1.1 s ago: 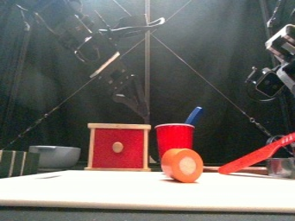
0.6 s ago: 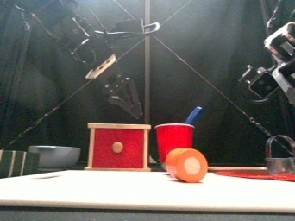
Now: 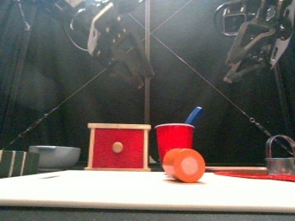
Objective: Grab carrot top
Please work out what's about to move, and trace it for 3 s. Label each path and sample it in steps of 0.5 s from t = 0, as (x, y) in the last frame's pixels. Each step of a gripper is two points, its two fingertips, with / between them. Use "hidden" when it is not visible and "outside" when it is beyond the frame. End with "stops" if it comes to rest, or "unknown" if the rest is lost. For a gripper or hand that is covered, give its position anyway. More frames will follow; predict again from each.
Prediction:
orange toy carrot: (183, 165) (190, 165) (184, 165) (188, 165) stops
left gripper: (152, 77)/(141, 87) (139, 42)/(136, 65) (136, 53)/(134, 75) (135, 66)/(131, 85) (145, 72)/(137, 89) (165, 102)/(141, 112) (189, 134)/(151, 147)
right gripper: (228, 65)/(226, 81) (215, 52)/(209, 64) (216, 57)/(211, 67) (214, 66)/(211, 73) (214, 68)/(211, 75) (218, 77)/(215, 83) (224, 89)/(222, 94)

